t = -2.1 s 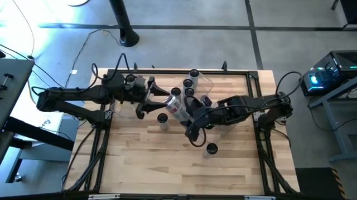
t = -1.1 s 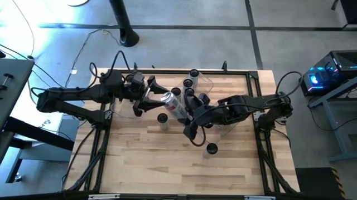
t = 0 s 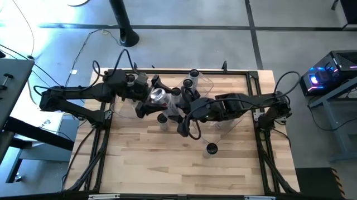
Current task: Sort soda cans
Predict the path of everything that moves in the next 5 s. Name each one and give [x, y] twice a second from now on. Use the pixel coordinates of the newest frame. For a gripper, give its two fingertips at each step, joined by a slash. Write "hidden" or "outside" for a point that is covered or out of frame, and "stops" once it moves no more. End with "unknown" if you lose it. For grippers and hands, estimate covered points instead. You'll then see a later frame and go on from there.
silver soda can with red band: [165, 103] [165, 102] [157, 90] [154, 77] [152, 67] [153, 66] [152, 65] [154, 66] [162, 58] [184, 77] [191, 104]
robot's left gripper: [174, 92]/[168, 107] [172, 94]/[168, 104] [161, 78]/[157, 87] [143, 53]/[137, 56] [151, 50]/[144, 52] [151, 49]/[145, 51] [150, 48]/[143, 50] [150, 49]/[144, 50] [152, 47]/[143, 54] [154, 59]/[152, 69] [158, 78]/[151, 89]
robot's right gripper: [170, 115]/[173, 107] [170, 114]/[173, 106] [174, 113]/[182, 98] [159, 93]/[170, 75] [154, 90]/[165, 71] [154, 85]/[166, 66] [154, 79]/[164, 64] [155, 77]/[163, 66] [165, 71]/[174, 61] [186, 86]/[195, 76] [204, 124]/[210, 115]

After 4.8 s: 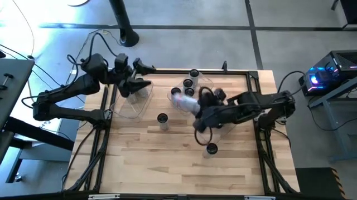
silver soda can with red band: [191, 104] hidden hidden hidden hidden hidden hidden hidden hidden [213, 126] [213, 126]
robot's left gripper: [157, 70]/[152, 82] [160, 86]/[155, 97] [156, 92]/[149, 101] [155, 90]/[148, 97] [154, 89]/[148, 96] [154, 89]/[148, 96] [154, 89]/[147, 96] [153, 91]/[144, 98] [156, 104]/[151, 110] [155, 106]/[154, 117] [158, 107]/[158, 121]
robot's right gripper: [193, 110]/[199, 102] [210, 134]/[215, 126] [219, 130]/[224, 124] [220, 130]/[226, 123] [215, 128]/[222, 123] [210, 129]/[220, 123] [213, 130]/[223, 124] [216, 130]/[227, 123] [215, 130]/[226, 122] [211, 121]/[222, 114] [210, 118]/[221, 110]

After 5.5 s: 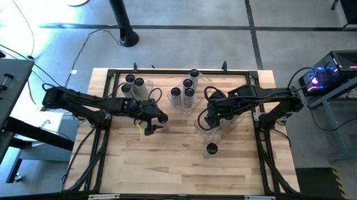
silver soda can with red band: [213, 126] [213, 126] [213, 126] [213, 126] [213, 126] [213, 126] [212, 126] [210, 124] [208, 124] [205, 127] [202, 130]
silver soda can: [163, 122] [163, 123] [170, 120] [188, 111] [202, 106] [205, 109] [207, 110] [205, 109] [202, 110] [197, 118] [192, 126]
clear plastic bin: [219, 122] [219, 122] [219, 122] [219, 122] [219, 122] [219, 122] [219, 122] [217, 120] [215, 119] [212, 120] [209, 122]
silver soda can: [225, 121] [225, 121] [225, 121] [225, 121] [225, 121] [225, 121] [224, 120] [222, 119] [220, 118] [218, 119] [215, 121]
silver soda can: [234, 116] [234, 116] [234, 116] [234, 116] [234, 116] hidden hidden hidden hidden hidden [224, 116]
robot's left gripper: [163, 114]/[163, 127] [166, 116]/[166, 126] [170, 112]/[169, 122] [188, 105]/[188, 116] [205, 98]/[206, 108] [210, 105]/[210, 114] [208, 106]/[208, 115] [207, 95]/[208, 103] [205, 102]/[205, 111] [198, 111]/[197, 119] [194, 122]/[193, 131]
robot's right gripper: [210, 118]/[220, 110] [210, 118]/[220, 110] [208, 114]/[218, 105] [207, 96]/[219, 89] [208, 101]/[219, 92] [208, 103]/[219, 94] [203, 111]/[214, 104] [206, 106]/[212, 102] [209, 105]/[209, 105] stops

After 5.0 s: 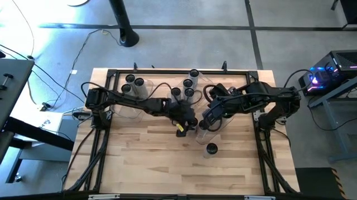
robot's left gripper: [194, 122]/[193, 131] [195, 125]/[193, 135] [193, 124]/[191, 137] [188, 110]/[186, 125] [175, 105]/[175, 120] [171, 108]/[174, 121] [169, 106]/[172, 119] [161, 96]/[164, 111] [159, 98]/[160, 115] [161, 95]/[162, 111] [161, 95]/[162, 111]
robot's right gripper: [209, 106]/[209, 106] [209, 106]/[209, 106] [208, 106]/[208, 106] [209, 106]/[209, 106] [207, 127]/[210, 123] [217, 146]/[221, 134] [213, 144]/[218, 133] [203, 141]/[209, 130] [202, 140]/[212, 129] [209, 144]/[218, 131] [204, 153]/[212, 140]

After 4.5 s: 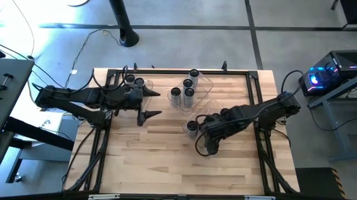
silver soda can: [210, 151] hidden hidden hidden hidden hidden hidden [186, 145] [173, 135] [165, 132] [162, 130]
robot's left gripper: [161, 95]/[162, 111] [161, 95]/[162, 111] [162, 96]/[164, 112] [164, 97]/[166, 113] [164, 97]/[166, 113] [164, 101]/[165, 116] [148, 103]/[144, 119] [138, 101]/[134, 115] [159, 124]/[154, 137] [166, 126]/[163, 143] [165, 127]/[163, 141]
robot's right gripper: [209, 144]/[218, 131] [204, 153]/[212, 140] [207, 154]/[213, 139] [208, 155]/[214, 141] [208, 157]/[214, 144] [210, 155]/[214, 147] [205, 156]/[210, 147] [188, 149]/[191, 140] [177, 141]/[178, 130] [171, 138]/[172, 127] [168, 134]/[169, 122]

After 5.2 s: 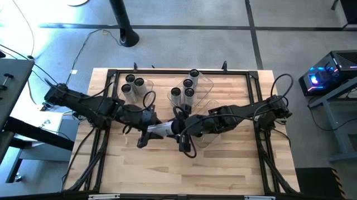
silver soda can: [163, 129] [147, 109] [139, 98] [137, 91] [139, 92] [141, 92] [145, 92] [139, 95] [138, 97] [139, 101] [140, 105]
robot's left gripper: [165, 127]/[164, 137] [148, 109]/[149, 119] [140, 96]/[142, 102] [139, 89]/[143, 96] [146, 90]/[150, 98] [143, 85]/[149, 97] [133, 78]/[141, 92] [127, 83]/[133, 95] [127, 79]/[132, 91] stops
robot's right gripper: [168, 135]/[169, 123] [170, 118]/[175, 101] [151, 104]/[157, 89] [136, 92]/[144, 82] [136, 87]/[143, 80] [139, 84]/[145, 77] [142, 89]/[148, 81] [131, 93]/[136, 85] [130, 94]/[135, 88] [132, 94]/[137, 88] [134, 102]/[139, 96]

